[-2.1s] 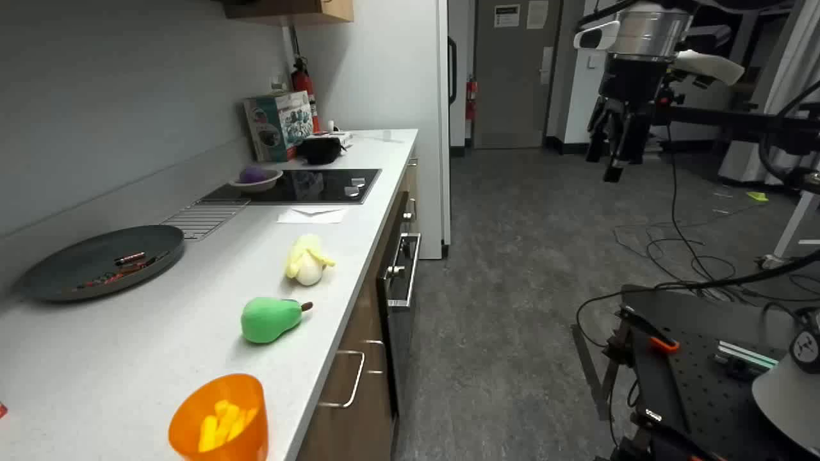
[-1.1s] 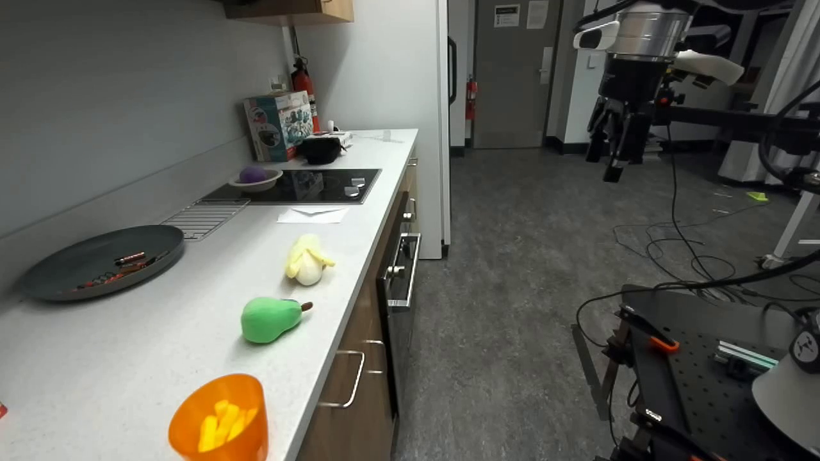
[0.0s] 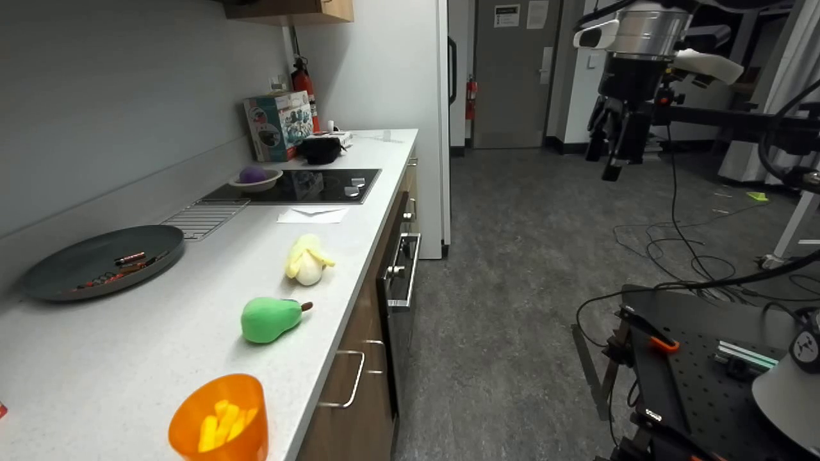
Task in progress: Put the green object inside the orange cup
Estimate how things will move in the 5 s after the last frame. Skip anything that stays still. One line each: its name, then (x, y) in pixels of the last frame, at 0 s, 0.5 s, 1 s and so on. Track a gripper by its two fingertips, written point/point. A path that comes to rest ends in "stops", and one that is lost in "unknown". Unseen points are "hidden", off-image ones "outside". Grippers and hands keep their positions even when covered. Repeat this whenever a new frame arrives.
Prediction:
gripper: (591, 159)/(607, 178) (588, 157)/(603, 176) (588, 157)/(603, 176) (588, 157)/(603, 176) (588, 157)/(603, 176) (573, 124)/(584, 138) (569, 119)/(579, 132) (559, 116)/(569, 131) (525, 122)/(533, 140) (504, 121)/(511, 139) (504, 120)/(511, 138)

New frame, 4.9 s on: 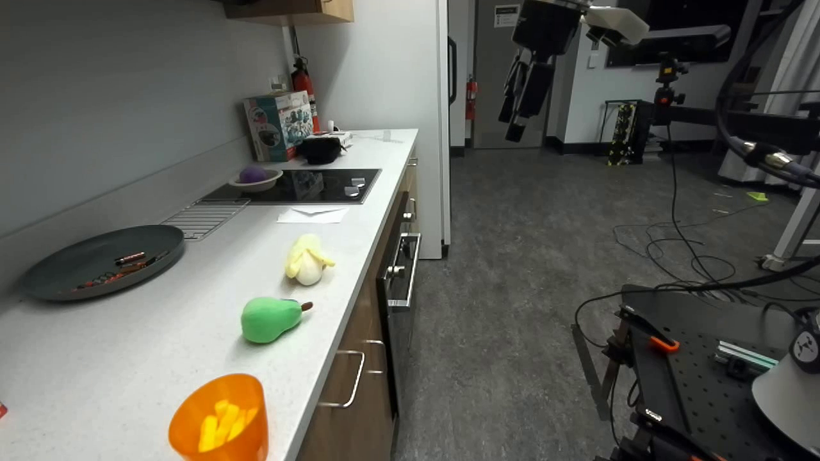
gripper: (504, 120)/(511, 139) (500, 122)/(506, 140) (429, 136)/(429, 151) (374, 196)/(371, 218) (361, 203)/(357, 227) (355, 201)/(349, 227) (300, 245)/(291, 278) (296, 252)/(293, 288) (294, 270)/(294, 308) (282, 275)/(281, 314) (271, 293)/(269, 315)

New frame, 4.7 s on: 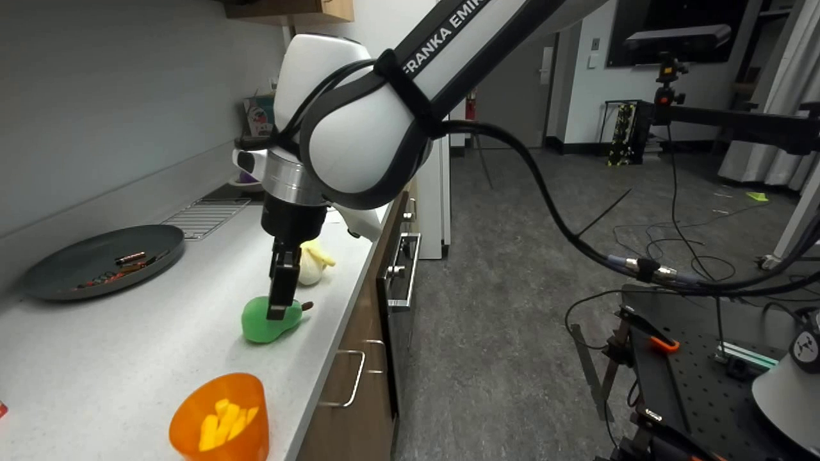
green plush pear: (270, 319) (267, 318) (263, 318) (260, 318) (260, 318) (260, 318) (260, 318) (253, 315) (228, 303) (213, 291) (211, 299)
gripper: (278, 279)/(275, 316) (269, 297)/(268, 311) (251, 293)/(251, 293) (217, 269)/(215, 277) (254, 263)/(249, 294) (270, 282)/(264, 320) (270, 295)/(265, 326) (264, 307)/(263, 317) (239, 302)/(238, 307) (214, 280)/(214, 284) (229, 291)/(231, 295)

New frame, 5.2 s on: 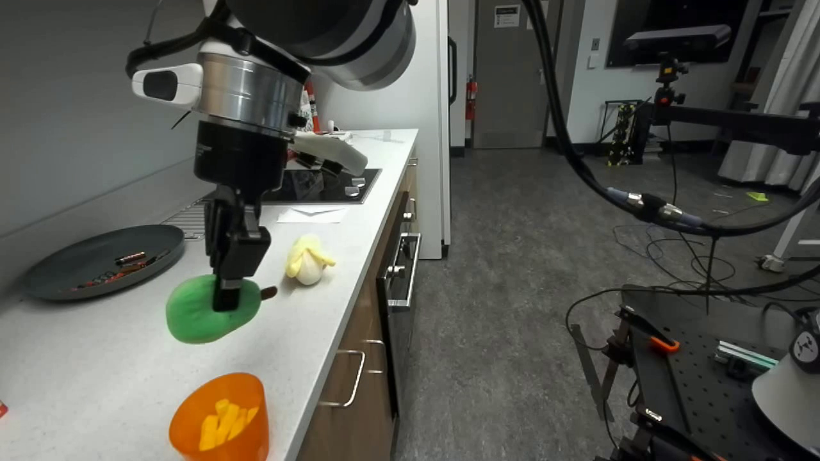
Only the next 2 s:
green plush pear: (213, 307) (214, 352) (214, 368) (215, 382) (215, 394)
gripper: (225, 301)/(227, 304) (223, 343)/(227, 348) (246, 356)/(251, 360) (241, 355)/(262, 370) (222, 333)/(268, 369)

